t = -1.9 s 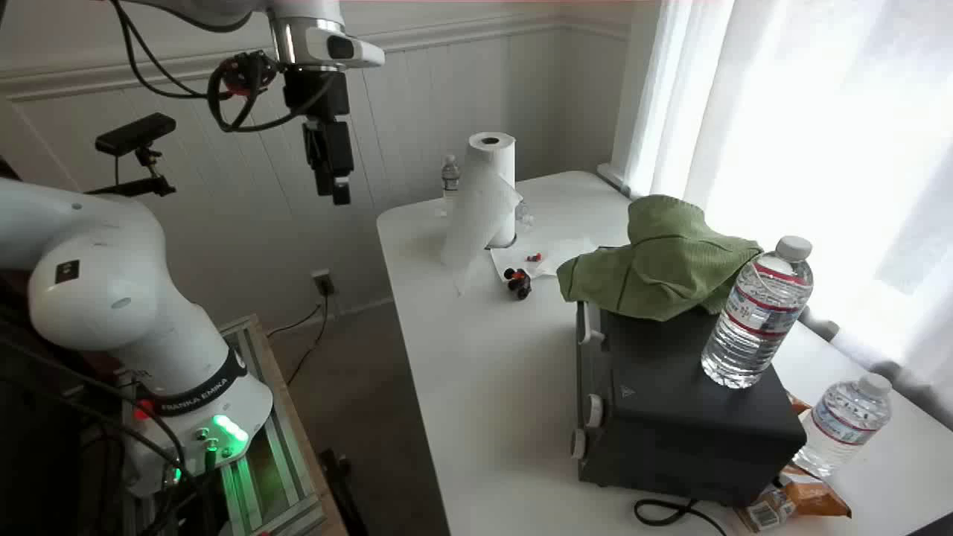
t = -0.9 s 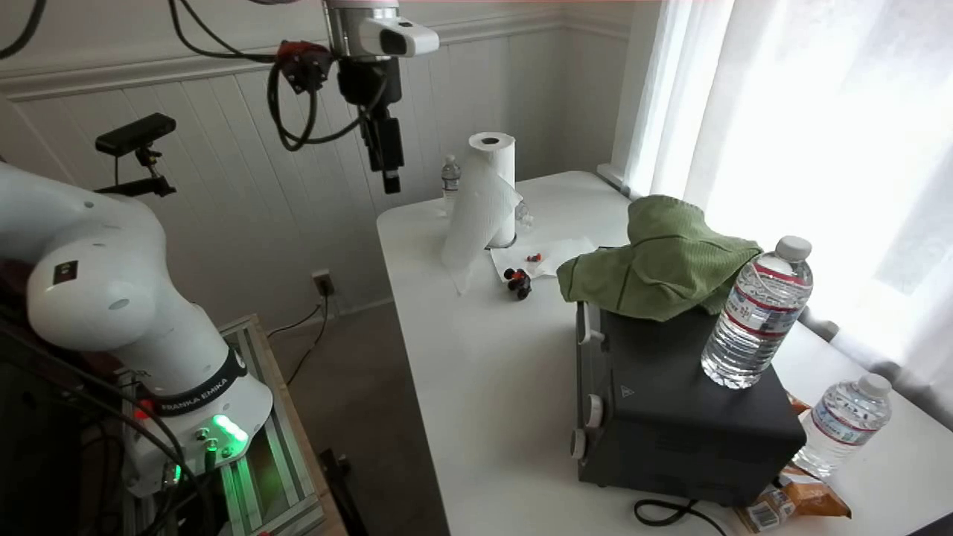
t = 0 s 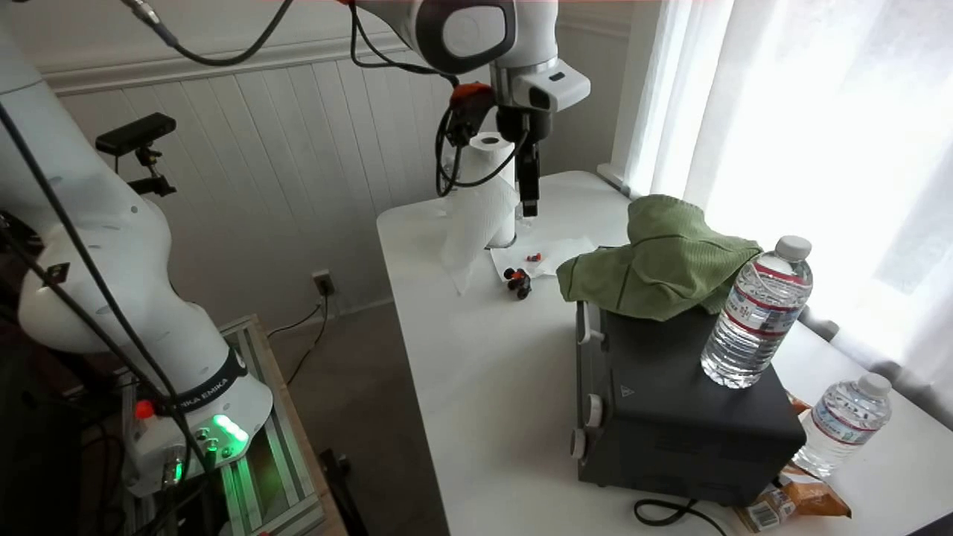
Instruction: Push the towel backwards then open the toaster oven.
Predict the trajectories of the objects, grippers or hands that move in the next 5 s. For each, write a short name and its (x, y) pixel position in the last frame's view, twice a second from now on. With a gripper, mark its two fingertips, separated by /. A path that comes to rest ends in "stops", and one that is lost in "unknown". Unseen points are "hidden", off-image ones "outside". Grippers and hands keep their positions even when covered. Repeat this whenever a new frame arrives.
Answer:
green towel: (660, 265) (660, 265) (660, 265) (660, 265) (660, 265) (670, 260) (680, 254) (695, 252) (713, 259) stops
gripper: (531, 215)/(530, 186) (537, 216)/(536, 187) (556, 245)/(558, 218) (581, 265)/(584, 240) (589, 275)/(591, 258) (593, 266)/(593, 263) (609, 247)/(610, 244) (644, 229)/(646, 226) (655, 245)/(658, 242) (642, 251)/(660, 235) (617, 234)/(635, 203)

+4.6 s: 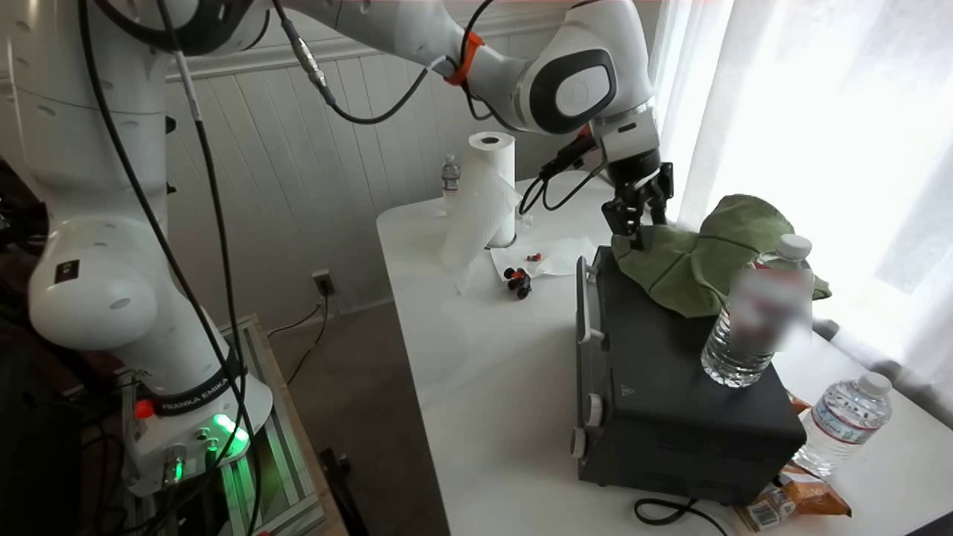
glass toaster oven door: (582, 341) (582, 341) (582, 341) (582, 341) (582, 341) (582, 341) (581, 341) (571, 343) (558, 347) (544, 352) (532, 357)
gripper: (639, 248)/(660, 229) (609, 236)/(624, 204) (582, 269)/(583, 237) (582, 269)/(583, 237) (592, 288)/(590, 264) (598, 290)/(597, 282) (596, 294)/(596, 294) (560, 301)/(560, 301) (526, 306)/(526, 306) (507, 317)/(507, 317) (499, 315)/(499, 315)

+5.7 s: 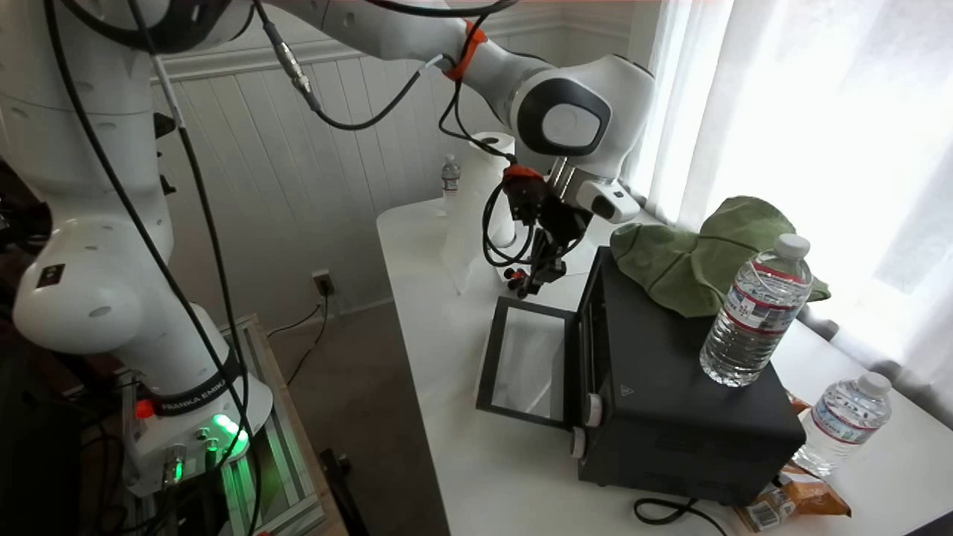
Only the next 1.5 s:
gripper: (531, 294)/(531, 294) (569, 277)/(568, 271) (553, 271)/(553, 246) (524, 274)/(528, 237)

